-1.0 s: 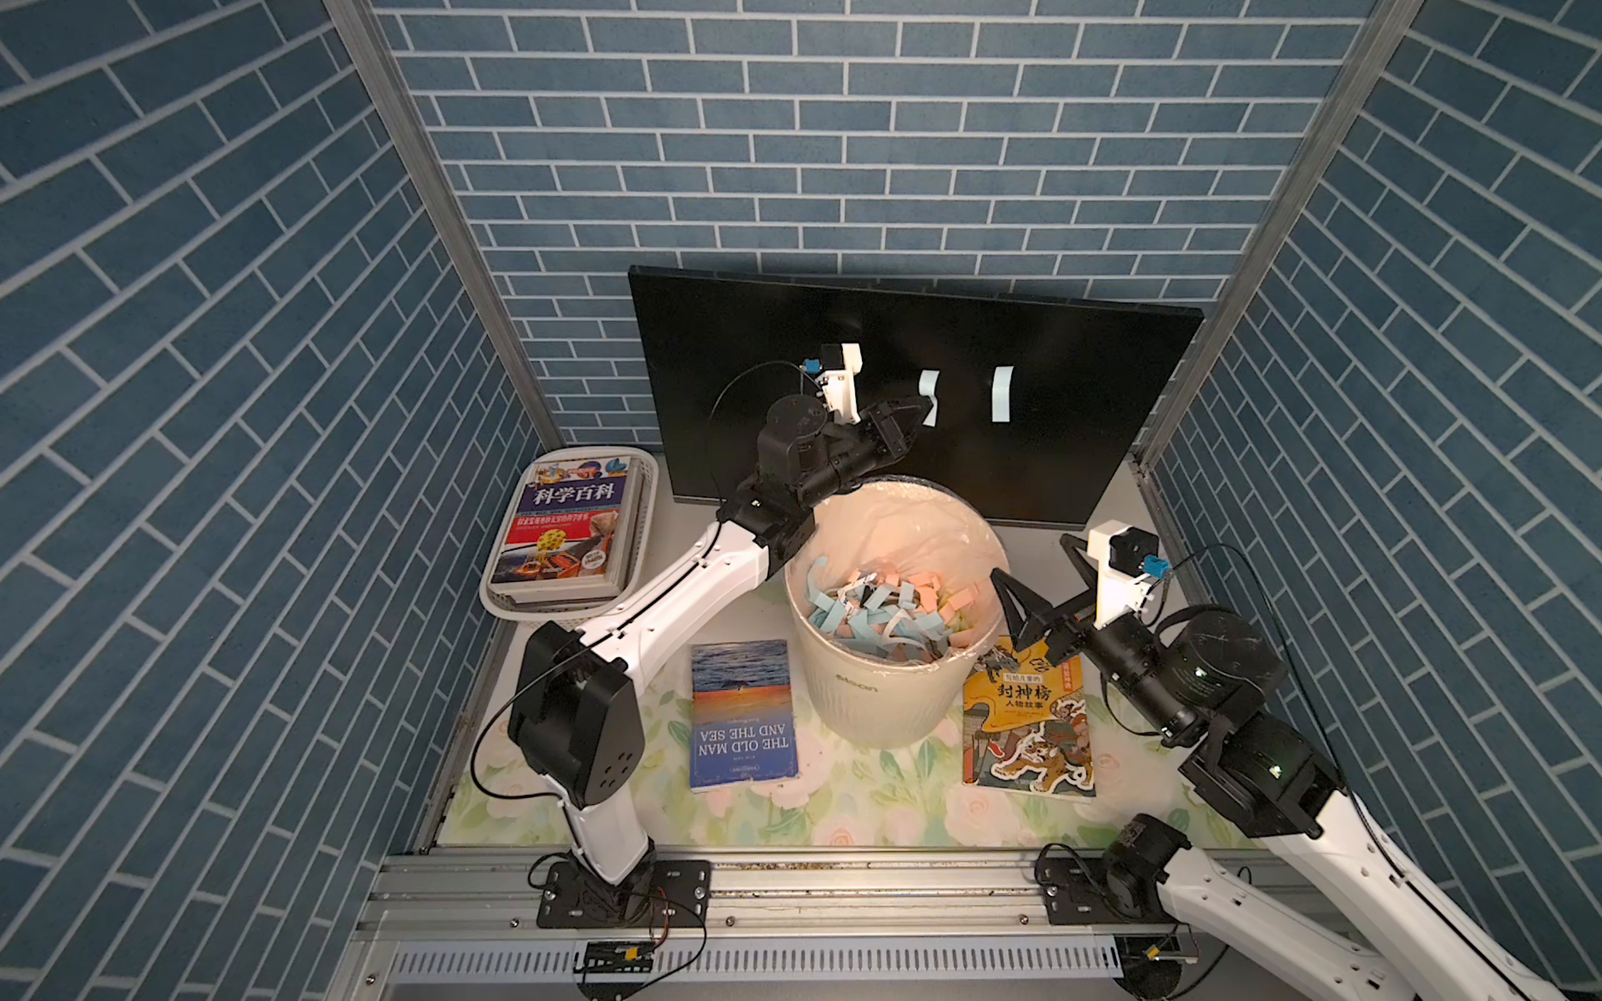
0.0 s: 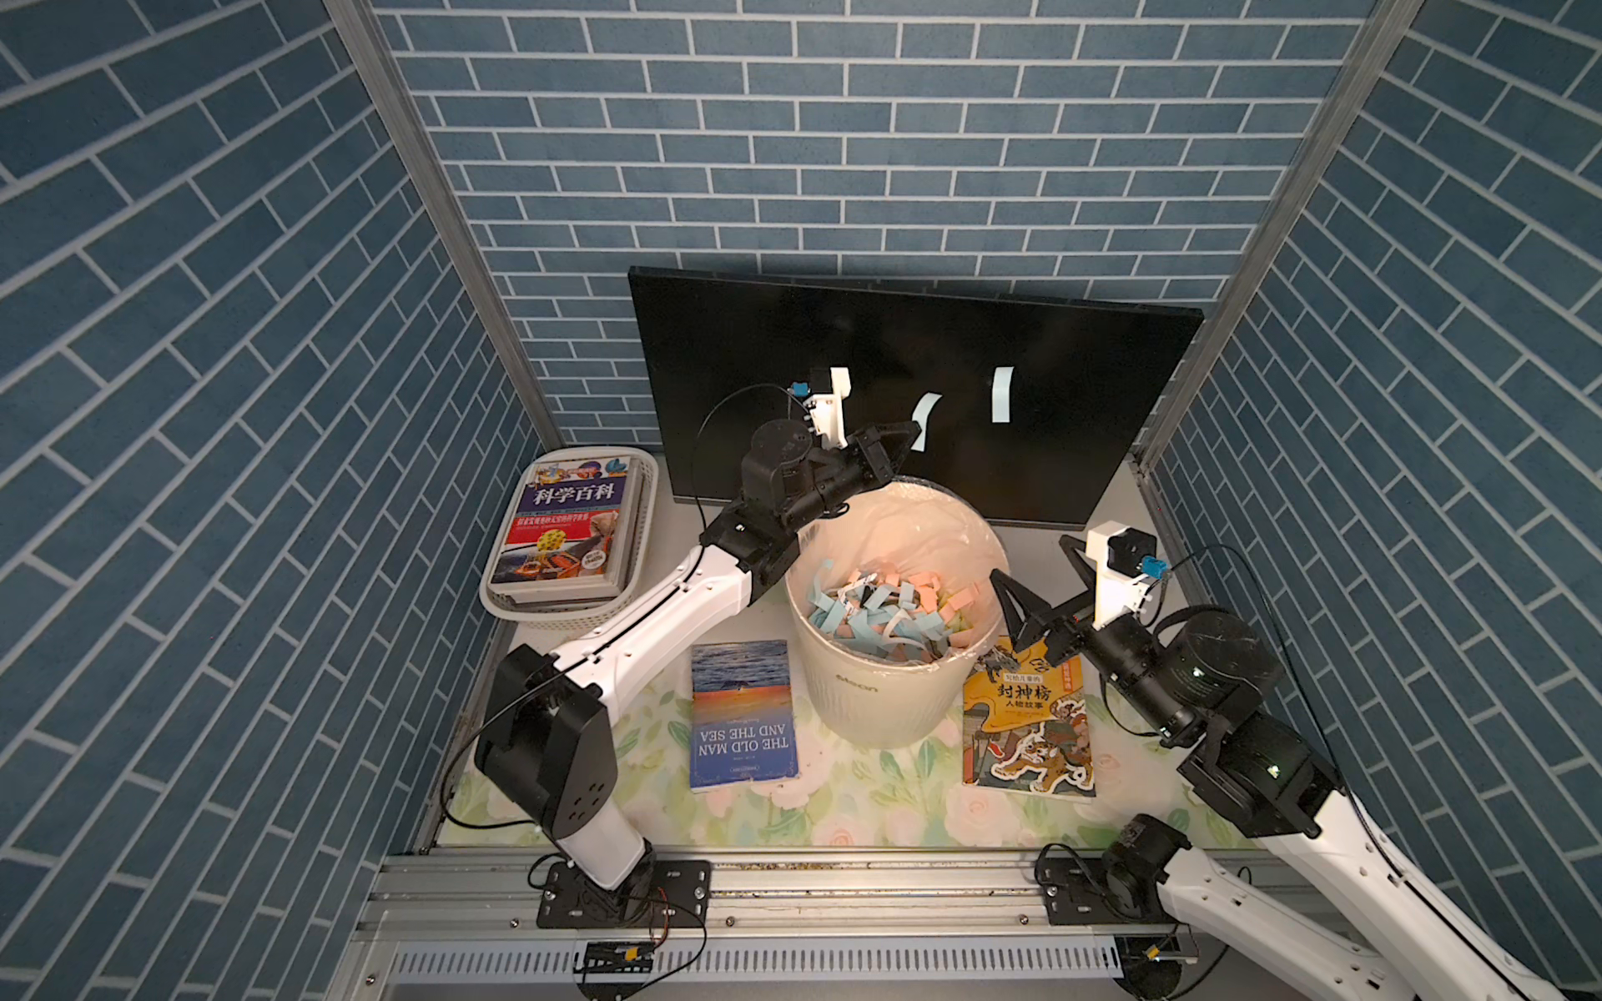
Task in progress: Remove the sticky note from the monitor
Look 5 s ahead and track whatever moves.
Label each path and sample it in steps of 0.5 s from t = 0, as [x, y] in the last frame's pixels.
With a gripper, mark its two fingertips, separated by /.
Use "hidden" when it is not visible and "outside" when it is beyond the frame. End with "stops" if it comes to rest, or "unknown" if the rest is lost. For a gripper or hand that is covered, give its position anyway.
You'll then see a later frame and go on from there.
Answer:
light blue sticky note: [921, 420] [923, 450] [919, 481] [903, 530] [899, 575] [899, 581] stops
robot's left gripper: [917, 427]/[918, 426] [922, 453]/[924, 453] [910, 489]/[912, 490] [893, 518]/[895, 519] [873, 524]/[904, 533] [861, 532]/[903, 546] [823, 518]/[888, 543] [793, 519]/[860, 544] [781, 525]/[848, 550] stops
robot's right gripper: [992, 572]/[1059, 540] [992, 572]/[1059, 540] [991, 572]/[1058, 540] [987, 572]/[1054, 540] [977, 572]/[1043, 541] [977, 538]/[1046, 514] [1002, 469]/[1062, 468] [1015, 420]/[1045, 432] [1000, 408]/[1013, 416] [1002, 406]/[1005, 408] [1002, 407]/[1003, 407]

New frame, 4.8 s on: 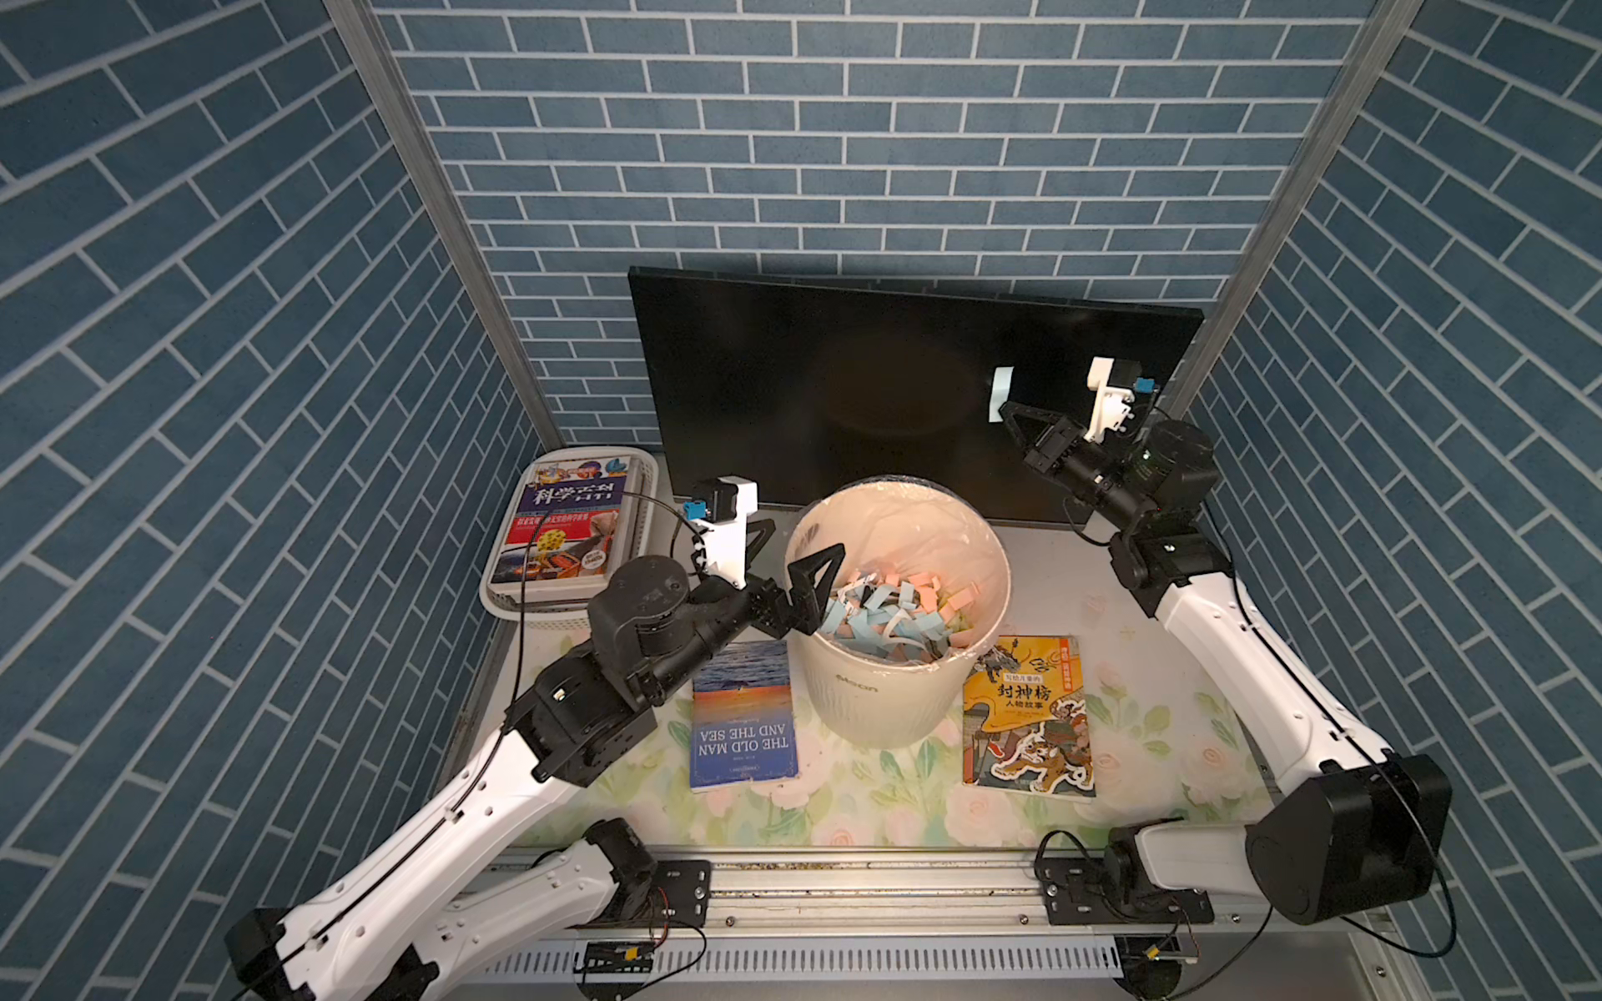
light blue sticky note: [999, 393] [1004, 395] [985, 428] [949, 475] [902, 536] [878, 575] [856, 593] stops
robot's left gripper: [775, 524]/[842, 550] [773, 524]/[841, 549] [773, 524]/[841, 549] [772, 525]/[840, 550] [771, 528]/[838, 553] [771, 528]/[838, 553] [762, 529]/[830, 552] [681, 524]/[760, 524] [602, 567]/[677, 542] [586, 617]/[650, 593] [605, 608]/[669, 595]
robot's right gripper: [1002, 407]/[1003, 407] [1005, 415]/[1005, 415] [1002, 434]/[1003, 434] [953, 488]/[953, 488] [905, 542]/[906, 541] [894, 551]/[908, 543] [896, 545]/[935, 526] [989, 525]/[1064, 512] [1099, 580]/[1177, 607] [1111, 629]/[1181, 662] [1096, 595]/[1164, 615]

